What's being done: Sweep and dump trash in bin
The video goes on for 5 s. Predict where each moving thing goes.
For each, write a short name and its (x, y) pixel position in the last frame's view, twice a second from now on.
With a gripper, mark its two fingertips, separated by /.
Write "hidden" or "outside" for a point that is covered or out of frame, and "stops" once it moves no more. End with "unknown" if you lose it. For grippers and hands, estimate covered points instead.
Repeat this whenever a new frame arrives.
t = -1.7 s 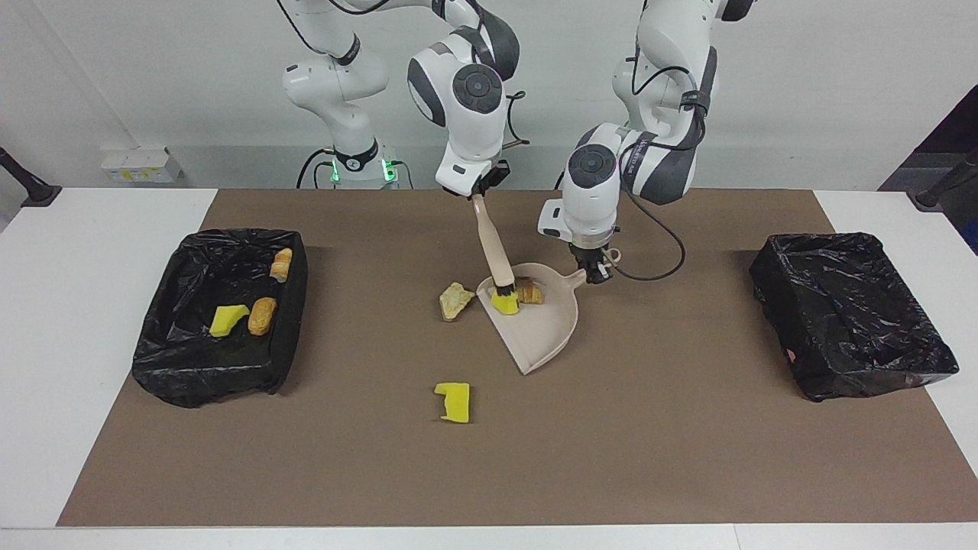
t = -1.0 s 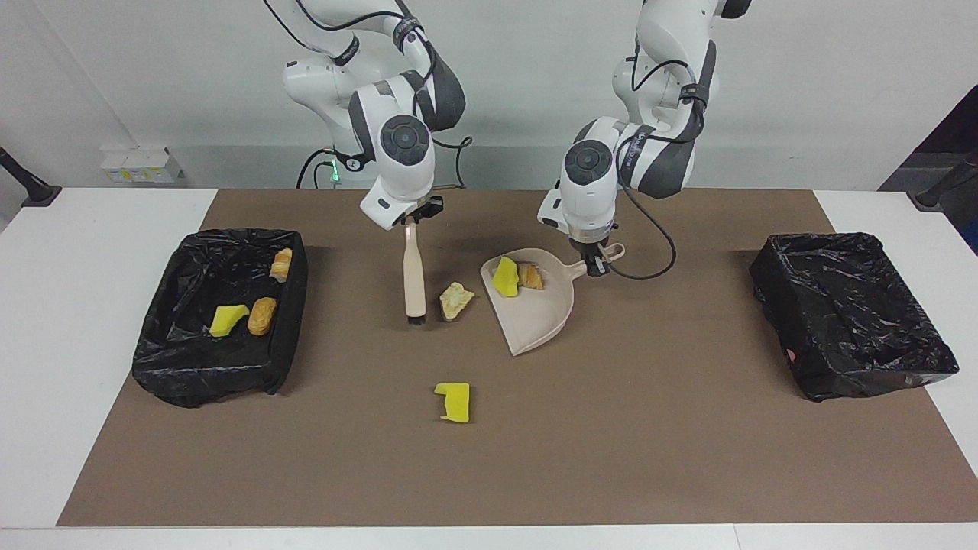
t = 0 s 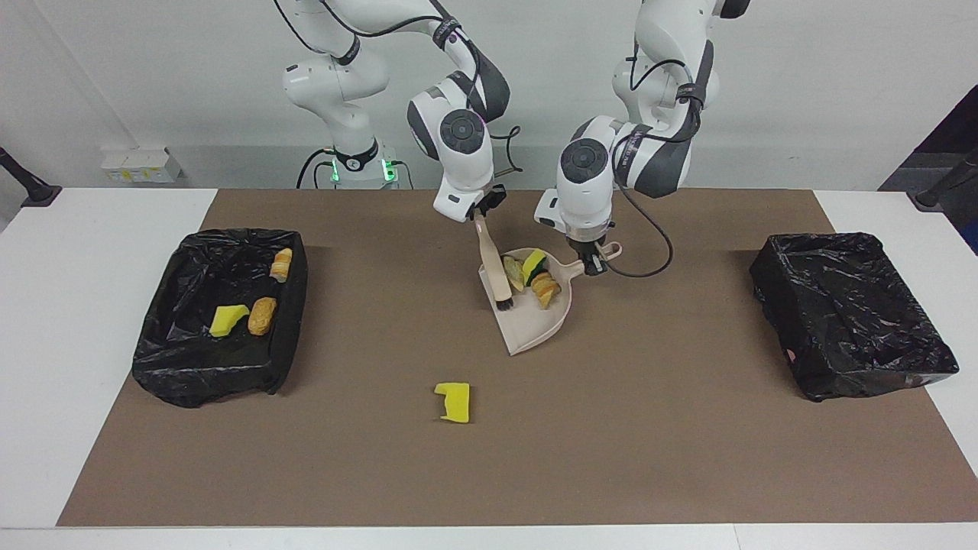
beige hand brush: (492, 263) (479, 280) (464, 317) (446, 382) (445, 410) (505, 346) (520, 325) (511, 297) (487, 303) (482, 347) (518, 326)
beige dustpan: (530, 296) (537, 307) (540, 317) (539, 325) (537, 329) (538, 328) (541, 331) (559, 339) (569, 343) stops
yellow-green sponge piece: (533, 266) (535, 276) (535, 286) (530, 294) (526, 297) (529, 298) (536, 295) (550, 305) (560, 311) stops
small striped croissant: (544, 289) (550, 296) (552, 304) (548, 312) (544, 315) (544, 315) (554, 320) (571, 329) (581, 332) stops
pale bread chunk: (513, 273) (512, 288) (510, 301) (507, 312) (503, 318) (508, 313) (520, 306) (533, 321) (540, 328) (539, 323) (544, 319)
notched yellow-green sponge piece: (454, 402) (454, 402) (454, 402) (454, 402) (459, 395) hidden (529, 321) (519, 348) (511, 364) (513, 356) (534, 327)
robot's left gripper: (583, 261)/(589, 272) (582, 262)/(590, 272) (589, 276)/(599, 284) (584, 281)/(595, 288) (572, 274)/(582, 282) (572, 275)/(582, 283) (575, 276)/(585, 284) (594, 286)/(605, 294) (600, 286)/(612, 294) stops
robot's right gripper: (472, 218)/(483, 215) (471, 223)/(482, 220) (427, 271)/(439, 268) (405, 342)/(418, 339) (418, 352)/(429, 349) (469, 299)/(480, 295) (487, 274)/(497, 270) (469, 240)/(480, 235) (461, 250)/(472, 245) (434, 312)/(445, 308) (486, 274)/(496, 269)

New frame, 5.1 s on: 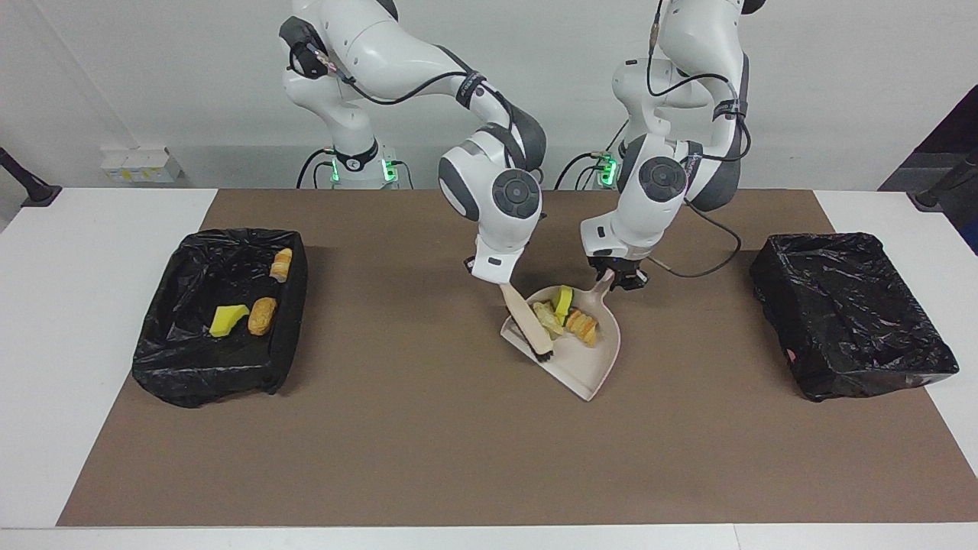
beige hand brush: (524, 319) (534, 294) (544, 270) (545, 265) (562, 264) (530, 256) (513, 244) (523, 231) (532, 231) stops
beige dustpan: (569, 336) (570, 340) (571, 347) (573, 348) (573, 348) (589, 354) (616, 351) (693, 341) (806, 314) (904, 287) (925, 276)
yellow-green sponge piece: (562, 304) (566, 307) (565, 317) (567, 319) (567, 317) (581, 321) (605, 319) (671, 309) (771, 284) (867, 258) (897, 245)
small striped croissant: (582, 327) (584, 331) (587, 337) (588, 339) (588, 339) (603, 344) (629, 340) (701, 330) (809, 304) (909, 275) (939, 263)
pale bread chunk: (546, 318) (550, 319) (540, 330) (546, 331) (547, 333) (560, 339) (587, 338) (659, 335) (764, 315) (865, 291) (879, 278)
notched yellow-green sponge piece: (538, 321) (543, 317) (551, 303) (554, 302) (544, 321) (555, 333) (582, 332) (657, 327) (768, 305) (870, 280) (881, 272)
robot's left gripper: (600, 280)/(611, 288) (601, 281)/(612, 289) (601, 288)/(613, 295) (603, 288)/(615, 296) (603, 288)/(615, 296) (615, 294)/(627, 301) (634, 288)/(647, 294) (682, 277)/(696, 282) (774, 244)/(790, 248) (891, 211)/(908, 213) (929, 205)/(948, 207)
robot's right gripper: (487, 270)/(497, 265) (497, 255)/(507, 250) (503, 223)/(513, 217) (504, 221)/(514, 215) (525, 221)/(536, 214) (497, 208)/(508, 203) (488, 197)/(500, 196) (520, 182)/(530, 182) (527, 191)/(536, 191) (525, 196)/(537, 195) (521, 207)/(549, 207)

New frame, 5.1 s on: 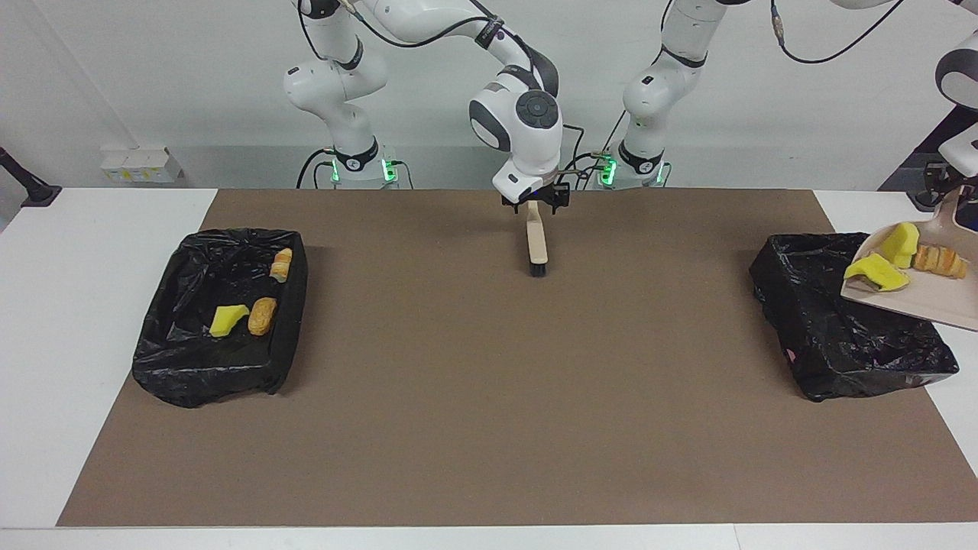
beige dustpan: (923, 275) (924, 272) (928, 280) (935, 278) (943, 273) (950, 267) (951, 259) (944, 253) (858, 290) (742, 320) (596, 348)
yellow-green sponge piece: (898, 243) (892, 244) (872, 270) (872, 276) (876, 275) (873, 278) (871, 289) (878, 293) hidden (870, 281) (870, 281)
small striped croissant: (940, 261) (912, 277) (854, 288) (837, 289) (831, 289) (829, 289) (828, 289) (828, 289) hidden (828, 289) (828, 289)
pale bread chunk: (874, 275) (870, 272) (872, 300) (872, 307) (870, 307) (871, 307) (873, 309) (873, 309) hidden (871, 307) (871, 307)
notched yellow-green sponge piece: (876, 272) (857, 294) (842, 309) (842, 313) (845, 315) (847, 315) (848, 315) (848, 315) hidden (848, 315) (848, 315)
robot's left gripper: (938, 200)/(957, 203) (958, 196)/outside (976, 201)/outside outside outside outside outside outside (883, 207)/(905, 212) (733, 242)/(752, 243) (573, 280)/(589, 280)
robot's right gripper: (518, 212)/(552, 213) (465, 261)/(506, 267) (371, 261)/(418, 269) (316, 211)/(368, 219) (304, 206)/(354, 217) (303, 206)/(354, 217) (287, 206)/(339, 216) (283, 200)/(337, 207) (283, 189)/(336, 197) (276, 190)/(328, 199) (276, 190)/(328, 199)

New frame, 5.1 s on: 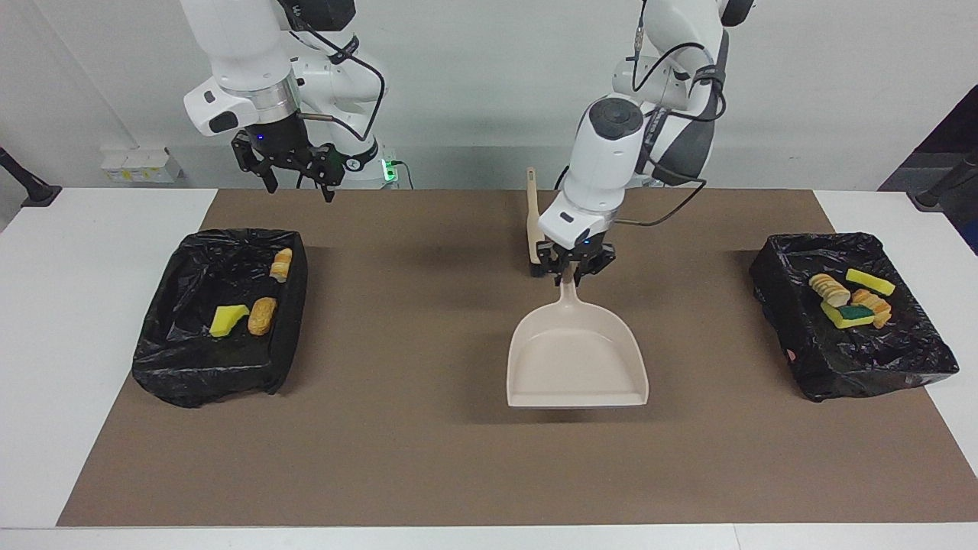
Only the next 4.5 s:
beige dustpan: (576, 351) (525, 353) (514, 351) (518, 362) stops
robot's left gripper: (559, 283)/(574, 284) (518, 289)/(532, 291) (509, 291)/(522, 293) (512, 300)/(525, 301) (514, 305)/(532, 307) (518, 310)/(559, 313) (596, 299)/(638, 295) (641, 282)/(682, 276) (710, 264)/(751, 256) (762, 246)/(806, 239)

